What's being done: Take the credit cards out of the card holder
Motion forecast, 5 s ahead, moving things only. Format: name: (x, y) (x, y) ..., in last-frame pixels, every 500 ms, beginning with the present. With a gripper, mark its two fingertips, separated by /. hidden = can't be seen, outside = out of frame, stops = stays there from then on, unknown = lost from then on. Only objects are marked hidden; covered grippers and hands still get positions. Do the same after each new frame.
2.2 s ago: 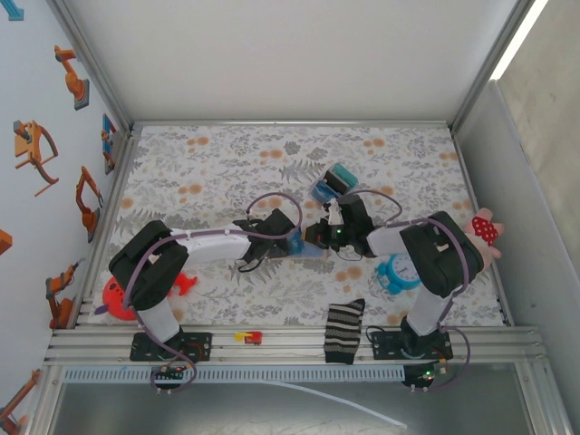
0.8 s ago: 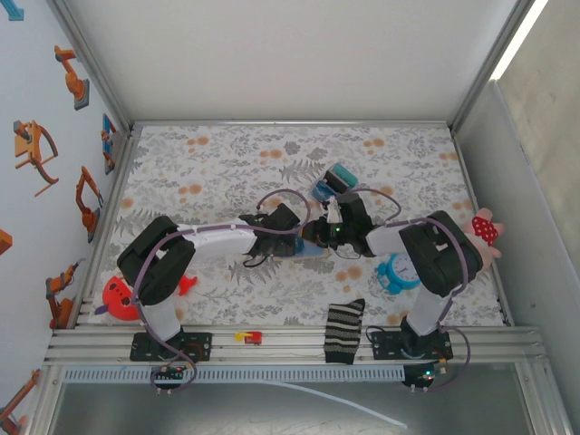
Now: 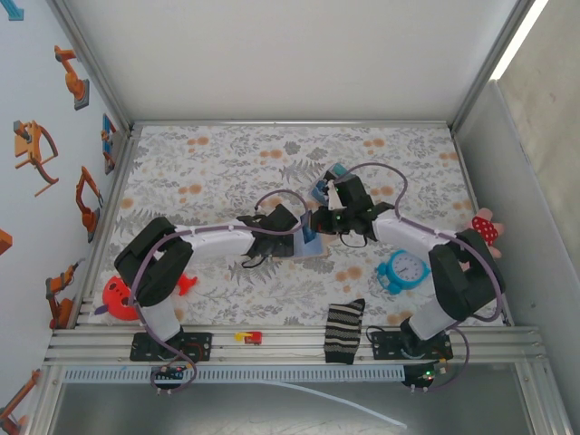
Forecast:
blue credit card: (308, 227) (320, 192) (323, 193) (324, 194) (324, 196) (324, 197) hidden (324, 197) stops
robot's left gripper: (256, 242)/(286, 241) (246, 238)/(277, 237) (235, 232)/(267, 230) (230, 233)/(262, 229) (226, 232)/(258, 228) (222, 230)/(254, 225) (202, 235)/(234, 224) (173, 250)/(200, 229) (167, 256)/(194, 235) stops
robot's right gripper: (308, 221)/(308, 221) (324, 188)/(324, 188) (329, 177)/(329, 177) (327, 180)/(327, 180) (326, 185)/(326, 185) (326, 187)/(331, 183) (321, 196)/(332, 193) (280, 241)/(290, 237) (268, 245)/(283, 239) (271, 248)/(285, 242) (271, 251)/(285, 245)

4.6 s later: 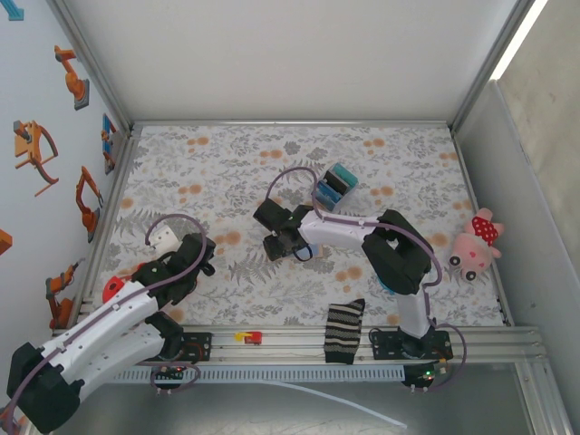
robot's left gripper: (168, 257)/(195, 236) (170, 256)/(197, 236) (174, 250)/(202, 232) (179, 243)/(209, 227) (193, 236)/(224, 225) (225, 234)/(256, 228) (239, 239)/(269, 234) (244, 242)/(273, 238) stops
robot's right gripper: (270, 249)/(285, 243) (272, 251)/(284, 246) (276, 248)/(281, 246) (284, 245)/(290, 243) (298, 241)/(305, 239) (310, 240)/(317, 239) (309, 235)/(311, 235) (298, 241)/(299, 241) (290, 240)/(293, 240) stops

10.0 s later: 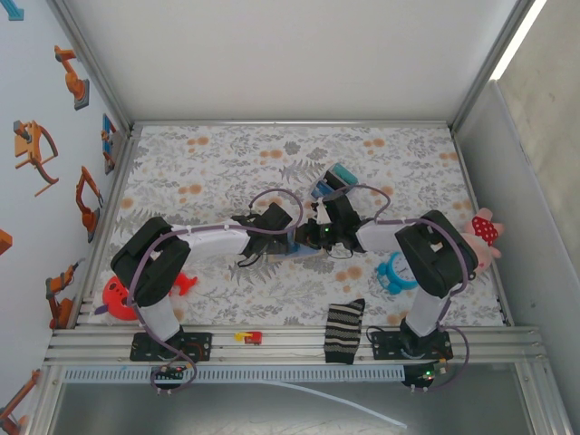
blue credit card: (291, 240) (299, 235) (312, 212) (320, 195) (324, 189) (324, 192) stops
robot's left gripper: (250, 239)/(280, 238) (247, 238)/(277, 236) (239, 233)/(270, 232) (231, 226)/(262, 225) (224, 232)/(256, 229) (222, 231)/(254, 228) (221, 231)/(253, 228) (220, 231)/(252, 227) (210, 226)/(243, 220) (178, 230)/(211, 220) (148, 228)/(183, 217)
robot's right gripper: (292, 236)/(293, 237) (300, 233)/(300, 233) (310, 211)/(310, 211) (327, 179)/(327, 179) (331, 181)/(331, 181) (329, 185)/(329, 185) (326, 188)/(326, 188) (324, 193)/(329, 190) (328, 184)/(335, 180) (342, 185)/(353, 180) (365, 198)/(383, 195)

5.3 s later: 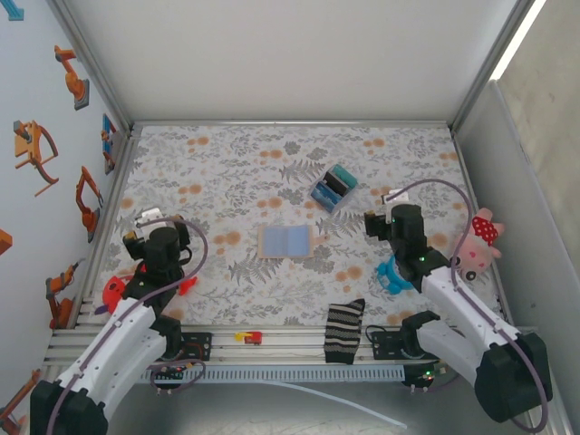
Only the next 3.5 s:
robot's left gripper: (133, 230)/(167, 216) (132, 220)/(165, 208) (145, 208)/(178, 200) (157, 210)/(189, 205) (159, 197)/(190, 193) stops
robot's right gripper: (372, 208)/(403, 204) (384, 207)/(420, 208) (390, 207)/(426, 211) (391, 207)/(426, 211) (397, 210)/(431, 216) (403, 209)/(436, 217) (395, 205)/(426, 210) (395, 196)/(425, 200)

